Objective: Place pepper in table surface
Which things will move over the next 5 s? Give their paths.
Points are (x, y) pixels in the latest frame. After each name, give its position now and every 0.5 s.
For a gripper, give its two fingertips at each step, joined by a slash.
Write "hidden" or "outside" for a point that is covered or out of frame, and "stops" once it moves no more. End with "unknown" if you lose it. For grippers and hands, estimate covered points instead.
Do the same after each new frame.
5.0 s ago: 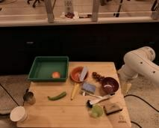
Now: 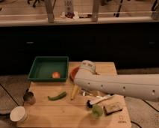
robot's right gripper: (95, 96)/(84, 81) (90, 96)/(80, 83) (89, 98)/(76, 84) (87, 99)/(74, 86) (85, 99)/(73, 88) (84, 100)/(71, 88) (82, 99)/(72, 91) (82, 99)/(72, 92) (80, 97)/(74, 93) (81, 97)/(73, 93) (81, 97)/(72, 92)

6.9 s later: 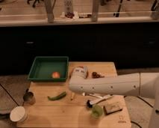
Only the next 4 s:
robot's right gripper: (82, 96)/(69, 90) (78, 96)/(63, 88) (71, 97)/(57, 88) (69, 100)/(56, 90) (67, 102)/(55, 91) (66, 103)/(55, 92) (66, 104)/(55, 92) (63, 102)/(56, 95) (60, 98)/(59, 97)

